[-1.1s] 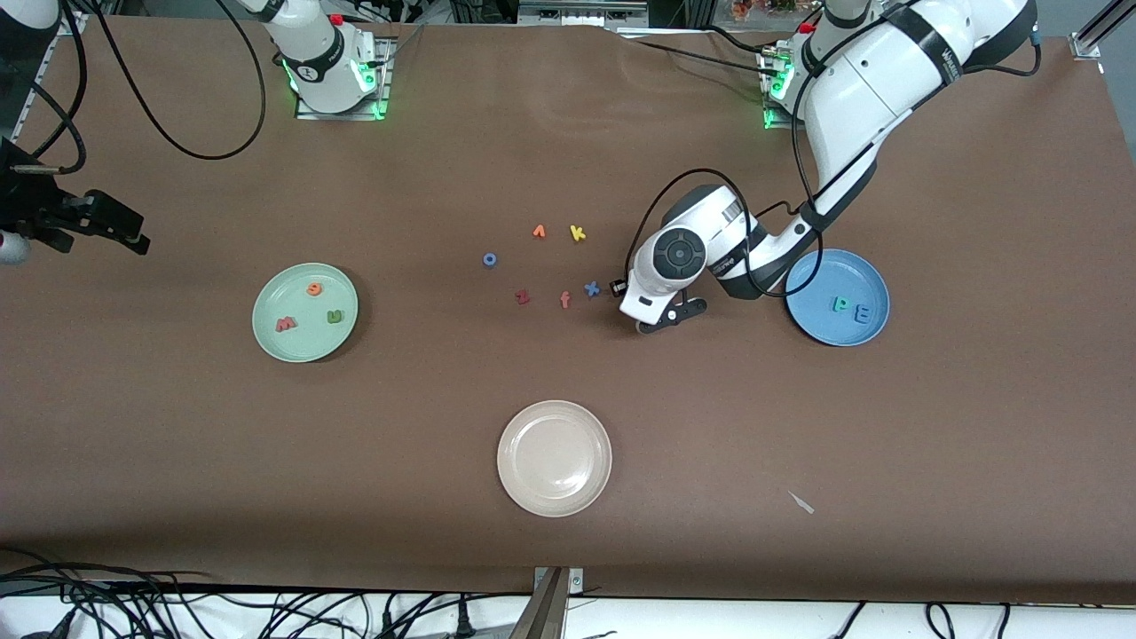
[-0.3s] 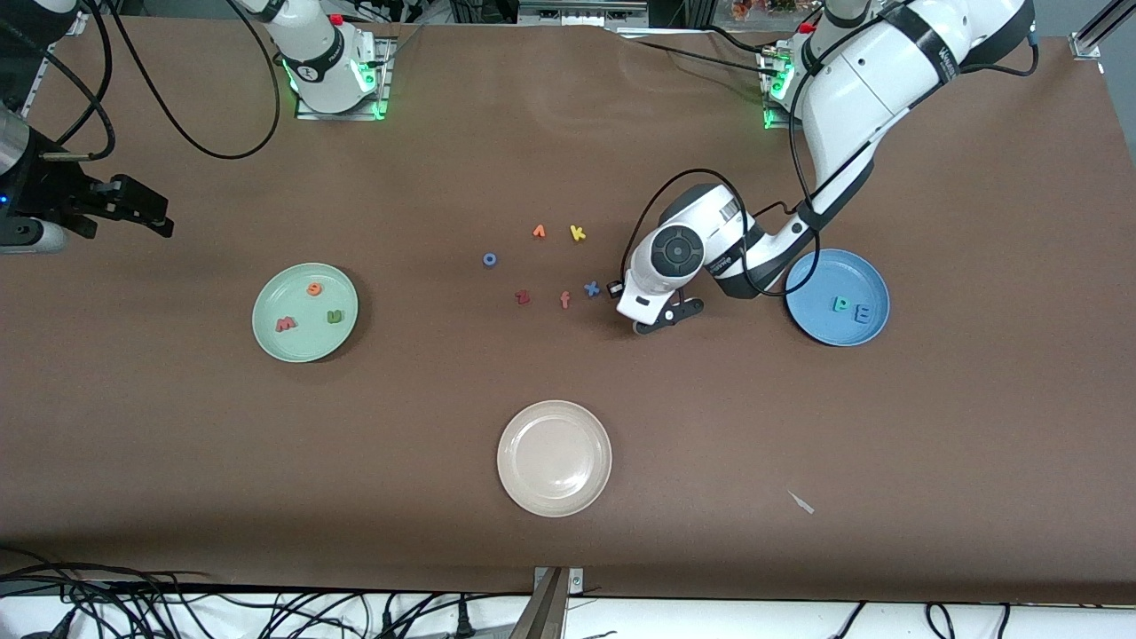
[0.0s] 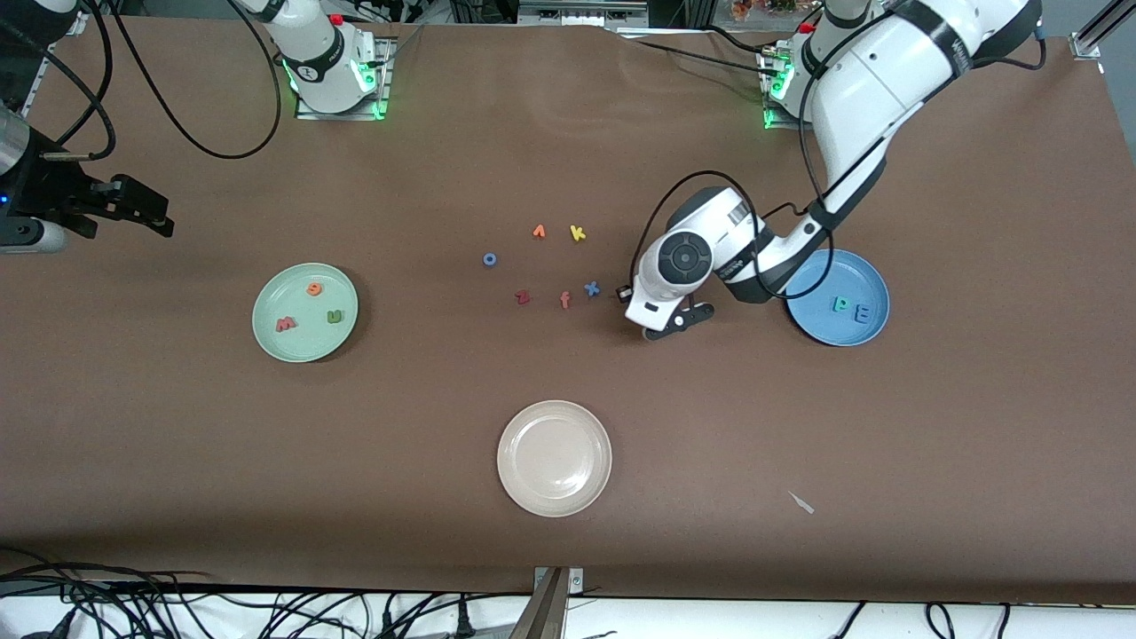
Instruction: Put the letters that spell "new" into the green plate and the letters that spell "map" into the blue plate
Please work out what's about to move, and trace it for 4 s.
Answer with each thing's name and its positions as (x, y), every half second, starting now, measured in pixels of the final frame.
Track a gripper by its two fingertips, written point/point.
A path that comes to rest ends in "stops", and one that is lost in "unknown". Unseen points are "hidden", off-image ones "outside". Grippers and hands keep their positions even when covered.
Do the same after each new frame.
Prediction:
robot's left gripper: (639, 291)/(651, 286) (737, 287)/(752, 284) (829, 298)/(844, 298) (829, 299)/(857, 299) (836, 323)/(891, 323) (834, 335)/(894, 335) (854, 319)/(917, 325) (852, 309)/(914, 318) (850, 319)/(911, 329)

